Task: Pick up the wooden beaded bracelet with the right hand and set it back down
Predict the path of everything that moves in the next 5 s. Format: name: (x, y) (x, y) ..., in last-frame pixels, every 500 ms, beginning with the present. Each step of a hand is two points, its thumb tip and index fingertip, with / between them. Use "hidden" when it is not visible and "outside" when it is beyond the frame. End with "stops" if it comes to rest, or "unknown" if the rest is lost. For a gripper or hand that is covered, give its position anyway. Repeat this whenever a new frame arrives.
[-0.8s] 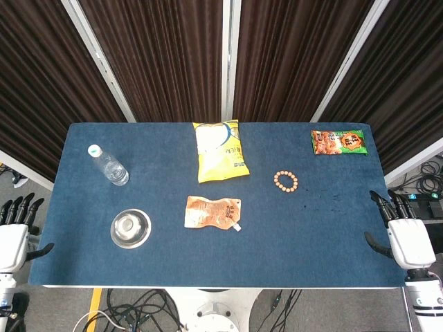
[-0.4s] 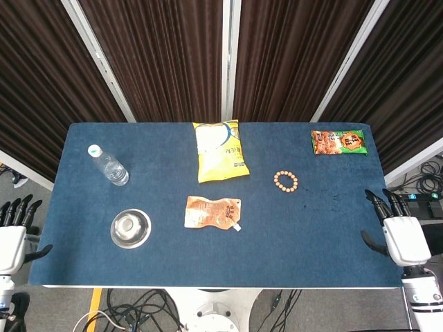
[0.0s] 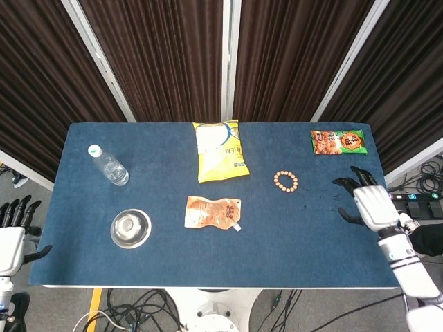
wooden beaded bracelet: (286, 181) (286, 181) (286, 181) (286, 181) (285, 182) (283, 183) (280, 192) (270, 216) (266, 213) (256, 211) (252, 207)
left robot hand: (51, 246)/(40, 201) (48, 250)/(36, 205) (50, 250)/(38, 206) (51, 251)/(39, 208) (52, 251)/(40, 208) (54, 251)/(43, 207) (57, 251)/(47, 208) (59, 250)/(51, 207) (61, 251)/(54, 207) stops
right robot hand: (338, 208)/(333, 182) (305, 191)/(299, 173) (292, 187)/(289, 174) (286, 187)/(281, 177) (287, 188)/(281, 178) (288, 188)/(283, 181) (289, 190)/(282, 192) (278, 213)/(271, 216) (273, 211)/(260, 218) (262, 209)/(246, 217) (258, 203)/(242, 214)

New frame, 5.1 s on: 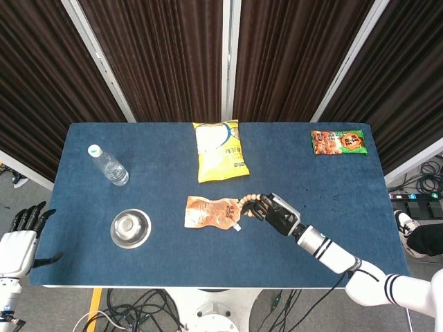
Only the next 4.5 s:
wooden beaded bracelet: (252, 205) (260, 200) (263, 198) (264, 197) (265, 195) (268, 192) (279, 187) (289, 186) (289, 189) (289, 193)
right robot hand: (258, 202)/(242, 213) (261, 198)/(248, 210) (263, 195)/(250, 207) (264, 194)/(249, 203) (266, 195)/(249, 200) (271, 200)/(251, 198) (275, 191)/(260, 182) (280, 199)/(270, 180) (283, 210)/(280, 180) (296, 210)/(294, 174)

